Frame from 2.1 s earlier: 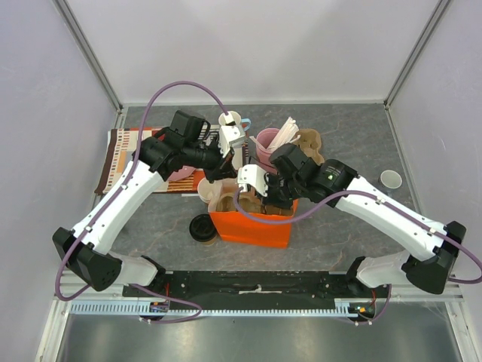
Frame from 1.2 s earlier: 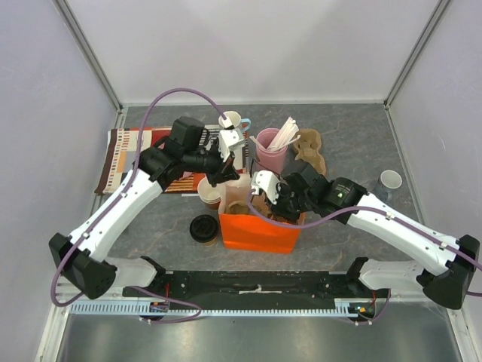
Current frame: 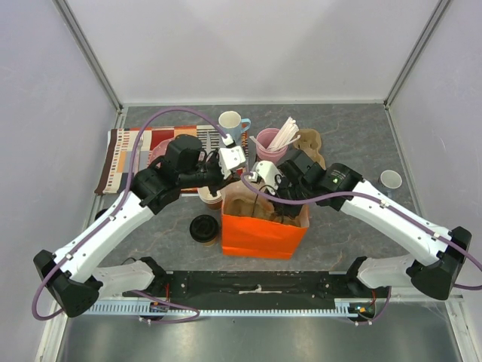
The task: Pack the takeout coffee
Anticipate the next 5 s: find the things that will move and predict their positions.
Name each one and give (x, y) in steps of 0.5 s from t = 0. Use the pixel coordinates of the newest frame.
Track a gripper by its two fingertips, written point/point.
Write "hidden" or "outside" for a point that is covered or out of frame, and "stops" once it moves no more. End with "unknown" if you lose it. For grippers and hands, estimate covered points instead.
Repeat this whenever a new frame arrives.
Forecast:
orange paper bag: (263, 222) (272, 219) (273, 219) (270, 222) (268, 221) (265, 217) (268, 211) (277, 201) (279, 199) (280, 202) (278, 203)
cardboard cup carrier: (261, 213) (270, 210) (271, 216) (269, 220) (267, 221) (265, 219) (268, 214) (276, 204) (283, 198) (286, 201) (282, 200)
robot's left gripper: (240, 177)/(240, 177) (244, 175)/(244, 175) (246, 173)/(246, 173) (249, 181)/(249, 181) (248, 182)/(248, 182) (248, 180)/(248, 180) (249, 177)/(249, 177) (252, 175)/(252, 175) (254, 177)/(254, 177) (252, 180)/(252, 180) (249, 182)/(249, 182)
robot's right gripper: (276, 213)/(276, 213) (288, 211)/(288, 211) (282, 228)/(282, 228) (277, 233)/(277, 233) (274, 232)/(277, 222) (267, 229)/(275, 203) (264, 215)/(277, 190) (266, 195)/(286, 172) (262, 194)/(283, 172) (257, 194)/(278, 175) (265, 201)/(288, 186)

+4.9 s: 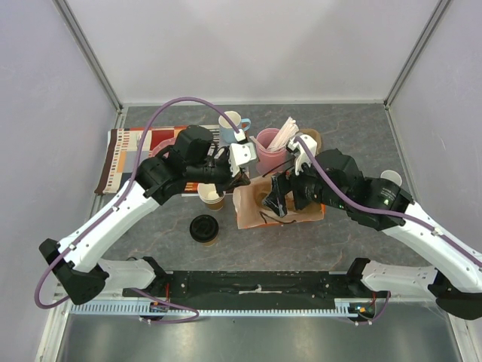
orange paper bag: (278, 202) (279, 207) (277, 211) (276, 209) (277, 206) (277, 205) (269, 220) (264, 223) (264, 219) (270, 241) (266, 259)
cardboard cup carrier: (282, 199) (279, 205) (285, 212) (278, 209) (280, 203) (282, 200) (265, 226) (261, 230) (257, 219) (267, 234) (267, 256)
robot's left gripper: (250, 182)/(250, 182) (249, 191)/(249, 191) (245, 195)/(245, 195) (246, 194)/(246, 194) (249, 192)/(249, 192) (250, 191)/(250, 191) (247, 190)/(247, 190) (245, 191)/(245, 191) (239, 191)/(239, 191) (246, 217)/(246, 217) (253, 216)/(253, 216)
robot's right gripper: (264, 200)/(287, 185) (272, 217)/(292, 203) (262, 210)/(283, 196) (269, 218)/(288, 203) (277, 230)/(290, 209) (273, 225)/(287, 207) (267, 243)/(277, 220) (275, 226)/(287, 200) (284, 196)/(305, 176) (295, 198)/(319, 184) (298, 205)/(322, 192)

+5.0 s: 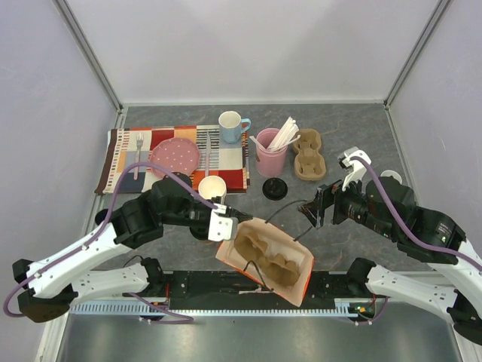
orange paper bag: (266, 260) (273, 224) (282, 231) (272, 223) (272, 223) (271, 223) (268, 224) (265, 224) (261, 219) (264, 214) (266, 232)
cardboard cup carrier: (267, 257) (274, 227) (277, 229) (268, 231) (266, 231) (266, 230) (268, 232) (266, 233) (263, 227) (266, 221) (269, 234)
robot's left gripper: (253, 217)/(253, 217) (253, 214)/(253, 214) (264, 194)/(264, 194) (250, 191)/(250, 191) (250, 191)/(250, 191) (250, 191)/(250, 191) (247, 186)/(247, 186) (246, 185)/(246, 185) (244, 179)/(244, 179) (245, 166)/(245, 166) (254, 197)/(254, 197)
robot's right gripper: (298, 205)/(322, 192) (296, 207)/(320, 193) (288, 191)/(314, 174) (273, 177)/(295, 155) (277, 181)/(277, 181) (274, 209)/(274, 209) (272, 223)/(272, 223) (272, 227)/(272, 227) (267, 238)/(267, 237) (272, 258)/(272, 258) (274, 261)/(274, 257)

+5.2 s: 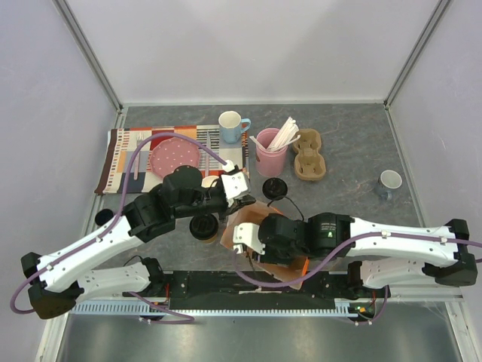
orange paper bag: (266, 244) (265, 241) (261, 238) (262, 240) (264, 238) (268, 233) (272, 234) (274, 235) (275, 231) (276, 216) (278, 202)
cardboard cup carrier: (269, 244) (266, 241) (265, 238) hidden hidden (271, 233) (272, 235) (274, 236) (275, 234) (277, 221) hidden
robot's left gripper: (256, 200)/(256, 200) (256, 200)/(256, 200) (256, 203)/(256, 203) (254, 195)/(254, 195) (251, 192)/(251, 192) (253, 187)/(253, 187) (260, 185)/(260, 185) (258, 169)/(258, 169) (246, 169)/(246, 169) (238, 162)/(238, 162) (230, 155)/(230, 155)
robot's right gripper: (268, 258)/(269, 247) (272, 249)/(274, 239) (276, 239)/(276, 239) (272, 249)/(272, 249) (273, 248)/(275, 232) (272, 248)/(276, 220) (266, 240)/(273, 211) (264, 232)/(274, 203) (262, 227)/(273, 198) (254, 214)/(268, 184) (241, 207)/(255, 176)

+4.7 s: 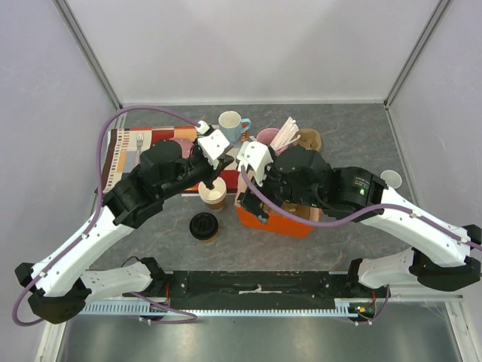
robot's left gripper: (234, 158)/(234, 158) (230, 156)/(230, 156) (231, 157)/(231, 157) (215, 147)/(226, 156) (188, 183)/(196, 192) (197, 216)/(195, 228) (201, 241)/(197, 250) (202, 239)/(200, 248) (204, 230)/(202, 240) (201, 234)/(201, 236) (201, 235)/(201, 238)
robot's right gripper: (243, 205)/(258, 175) (243, 211)/(256, 181) (235, 207)/(248, 176) (230, 191)/(249, 161) (240, 147)/(268, 126) (250, 159)/(276, 138) (253, 164)/(279, 143) (252, 165)/(278, 143) stops

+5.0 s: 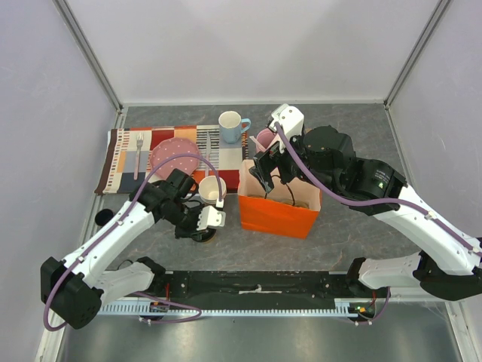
orange paper bag: (279, 201) (279, 201) (279, 201) (279, 201) (279, 201) (279, 201) (279, 201) (279, 201) (275, 206) (270, 212) (268, 218)
cardboard cup carrier: (278, 207) (278, 207) (278, 207) (278, 207) (278, 207) (278, 207) (278, 207) (278, 207) (276, 210) (273, 214) (270, 218)
coffee cup with black lid: (204, 227) (204, 213) (206, 168) (248, 150) (265, 161) (263, 170) (266, 176) (262, 184) (259, 194) (256, 203) (255, 208)
robot's left gripper: (201, 235)/(201, 238) (202, 226)/(202, 226) (203, 175)/(203, 175) (242, 156)/(242, 156) (262, 167)/(262, 167) (261, 177)/(261, 177) (265, 179)/(265, 179) (261, 192)/(261, 192) (258, 199)/(258, 199) (257, 205)/(257, 205) (255, 210)/(255, 210)
robot's right gripper: (252, 168)/(276, 146) (251, 163)/(277, 141) (261, 125)/(291, 112) (274, 133)/(304, 124) (287, 131)/(320, 126) (289, 132)/(321, 127) (291, 137)/(323, 133) (298, 139)/(329, 139) (297, 140)/(326, 141) (295, 144)/(323, 145) (293, 145)/(321, 144)

